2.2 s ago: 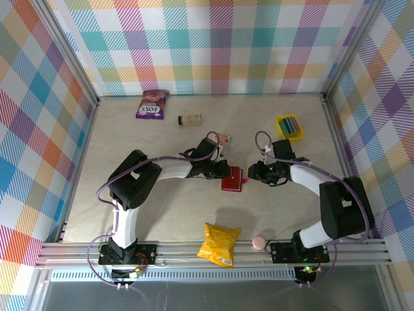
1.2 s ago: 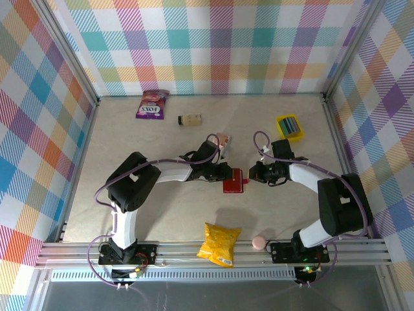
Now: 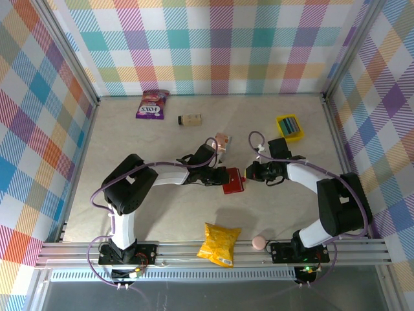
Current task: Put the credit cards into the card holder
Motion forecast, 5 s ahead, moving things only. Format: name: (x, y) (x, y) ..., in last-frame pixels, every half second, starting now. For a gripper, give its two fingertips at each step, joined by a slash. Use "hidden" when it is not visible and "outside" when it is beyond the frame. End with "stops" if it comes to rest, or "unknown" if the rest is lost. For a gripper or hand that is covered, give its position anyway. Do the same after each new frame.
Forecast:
robot's left gripper: (229, 181)/(229, 181) (229, 181)/(229, 181) (229, 181)/(229, 181) (227, 181)/(228, 181) (227, 181)/(228, 181) (226, 181)/(227, 181) (226, 181)/(227, 181) (226, 181)/(227, 180) (226, 181)/(227, 180) (224, 181)/(225, 180) (208, 175)/(209, 175)
robot's right gripper: (246, 176)/(246, 176) (237, 177)/(237, 177) (235, 178)/(235, 178) (234, 178)/(234, 178) stops

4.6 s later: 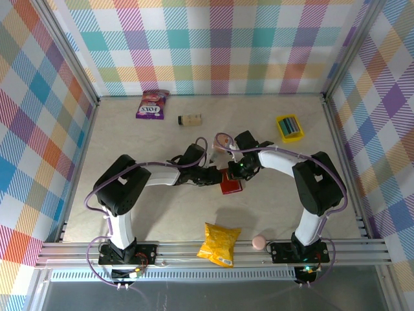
robot's left gripper: (221, 180)/(223, 180) (207, 176)/(209, 176) (204, 181)/(206, 181) (203, 183)/(205, 182) (200, 180)/(203, 180) (186, 174)/(200, 174) (146, 157)/(169, 156) (128, 159)/(152, 157) (130, 159)/(153, 159) (129, 153)/(152, 152) (129, 153)/(151, 152)
robot's right gripper: (231, 179)/(231, 179) (230, 180)/(230, 180) (230, 179)/(230, 179) (226, 179)/(235, 177) (247, 162)/(257, 161) (256, 161)/(271, 161) (278, 143)/(297, 146) (279, 147)/(299, 147) (271, 154)/(290, 152) (269, 151)/(290, 148) (270, 151)/(291, 148)

